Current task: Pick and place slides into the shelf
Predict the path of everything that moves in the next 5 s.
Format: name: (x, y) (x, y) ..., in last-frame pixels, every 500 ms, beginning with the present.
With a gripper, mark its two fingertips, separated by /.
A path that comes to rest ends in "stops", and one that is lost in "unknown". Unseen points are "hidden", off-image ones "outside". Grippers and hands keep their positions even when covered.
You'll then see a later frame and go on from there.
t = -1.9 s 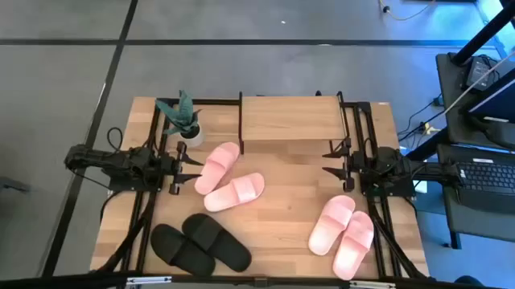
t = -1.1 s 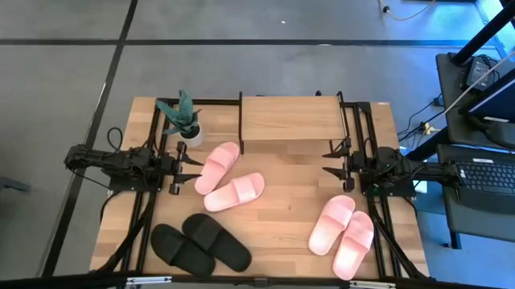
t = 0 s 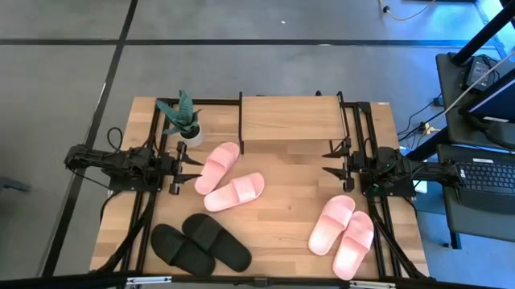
robot's left gripper: (204, 166)/(203, 175) (204, 166)/(203, 175) (204, 166)/(203, 175) (204, 166)/(203, 175) (204, 166)/(203, 175) (203, 165)/(201, 175) (203, 165)/(199, 179) (204, 168)/(202, 182) (219, 158)/(217, 170) (221, 157)/(218, 168) (220, 150)/(218, 159)

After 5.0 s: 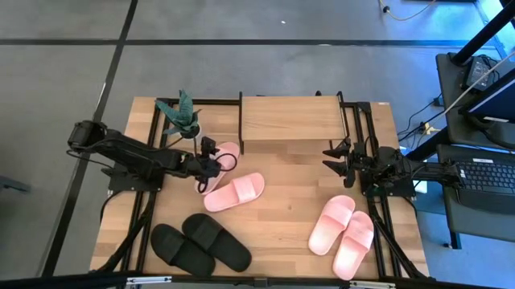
pink slide: (217, 168) (217, 167) (216, 166) (205, 167) (232, 164) (266, 122) (277, 111) (278, 110) (276, 112) stops
robot's left gripper: (220, 150)/(218, 159) (219, 154)/(219, 157) (220, 154)/(220, 154) (207, 152)/(207, 152) (234, 142)/(234, 142) (261, 103)/(261, 103) (273, 93)/(273, 94) (271, 91)/(271, 91) (268, 96)/(268, 96) (270, 100)/(270, 101) (273, 102)/(274, 105)

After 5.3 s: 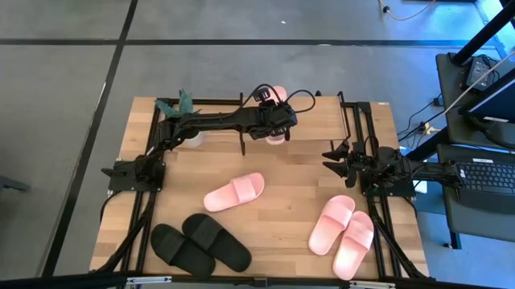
robot's left gripper: (273, 102)/(274, 105) (272, 100)/(275, 109) (273, 102)/(277, 112) (284, 113)/(287, 124) (280, 121)/(280, 136) (267, 165)/(265, 179) (248, 199)/(244, 212) (246, 193)/(241, 203) (238, 184)/(233, 192) (241, 178)/(237, 187) (244, 180)/(240, 189)

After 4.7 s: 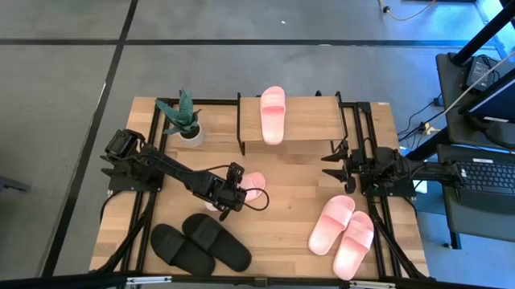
pink slide: (235, 192) (236, 191) (238, 190) (256, 180) (277, 152) (293, 117) (298, 109) (303, 102) (305, 101) (305, 104) (304, 107)
robot's left gripper: (242, 180)/(237, 188) (242, 182)/(238, 189) (243, 185)/(242, 186) (248, 179)/(248, 179) (270, 129)/(270, 129) (282, 96)/(282, 96) (293, 93)/(293, 93) (295, 89)/(295, 89) (296, 90)/(296, 90) (297, 95)/(297, 95) (300, 95)/(301, 96)

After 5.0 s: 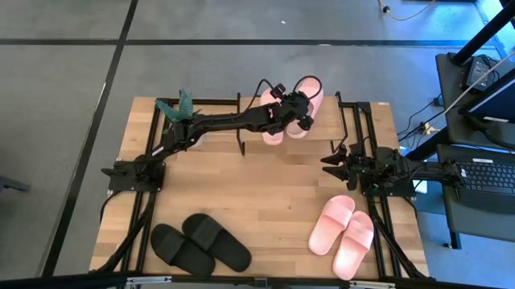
robot's left gripper: (300, 95)/(301, 96) (302, 97)/(304, 99) (301, 96)/(305, 101) (302, 98)/(306, 105) (298, 101)/(303, 108) (298, 103)/(303, 110) (298, 104)/(303, 111) (298, 104)/(303, 112) (291, 119)/(293, 128) (283, 122)/(284, 133) (240, 136)/(242, 147)

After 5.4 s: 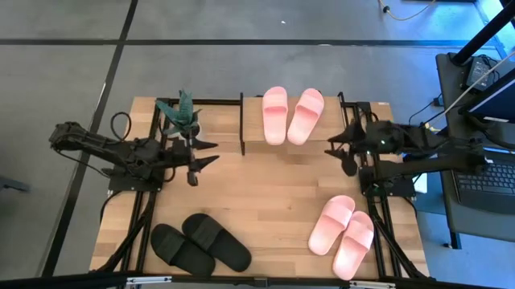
robot's right gripper: (325, 151)/(328, 141) (329, 128)/(334, 118) (325, 114)/(330, 105) (324, 113)/(328, 105) (317, 105)/(321, 97) (312, 106)/(317, 98) (309, 108)/(314, 100) (313, 93)/(319, 85) (321, 115)/(326, 105) (325, 179)/(328, 168) (340, 235)/(345, 225)

